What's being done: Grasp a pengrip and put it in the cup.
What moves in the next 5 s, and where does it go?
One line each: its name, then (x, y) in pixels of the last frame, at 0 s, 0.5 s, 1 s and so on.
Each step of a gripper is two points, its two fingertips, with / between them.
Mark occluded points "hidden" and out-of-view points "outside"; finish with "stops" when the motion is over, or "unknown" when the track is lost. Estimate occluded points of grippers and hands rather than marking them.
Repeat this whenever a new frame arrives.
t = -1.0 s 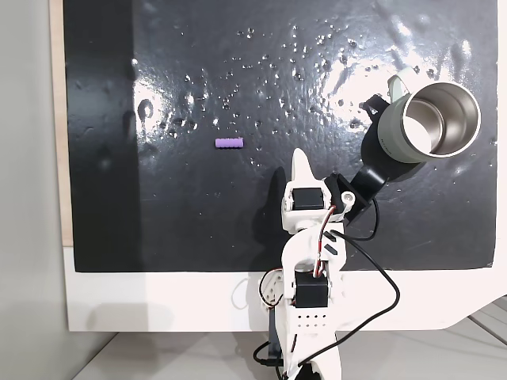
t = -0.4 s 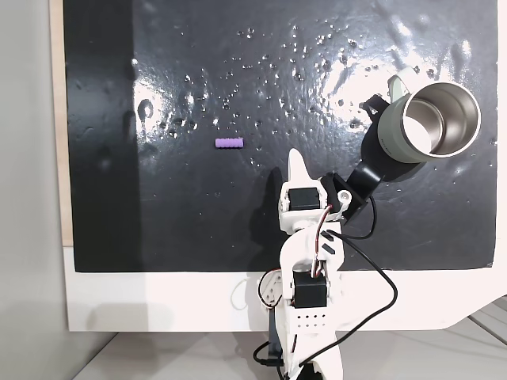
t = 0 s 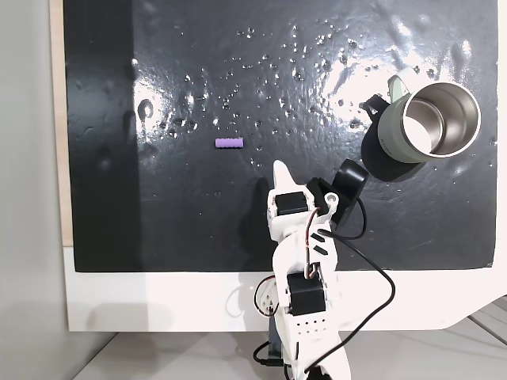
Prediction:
purple pengrip: (229, 143) (229, 143) (229, 143) hidden hidden hidden hidden hidden hidden hidden (352, 135)
gripper: (283, 164)/(283, 164) (249, 173)/(250, 148) (236, 163)/(240, 131) (228, 157)/(233, 126) (224, 165)/(227, 135) (228, 157)/(231, 128) (229, 155)/(231, 138) (232, 155)/(232, 154) (221, 138)/(221, 137) (255, 138)/(255, 136) (359, 141)/(360, 139)

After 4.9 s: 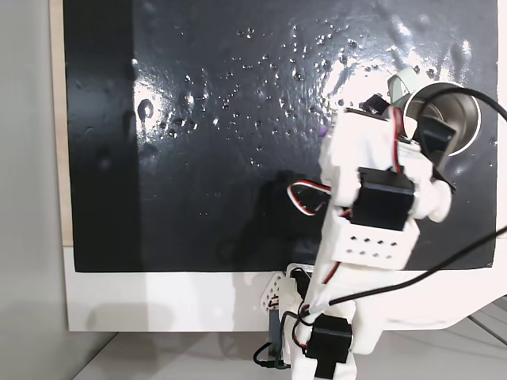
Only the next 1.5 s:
purple pengrip: (338, 134) (407, 139) (447, 133) (433, 122)
gripper: (337, 137)/(337, 135) (411, 148)/(412, 146) (454, 131)/(455, 130) (446, 132)/(489, 75)

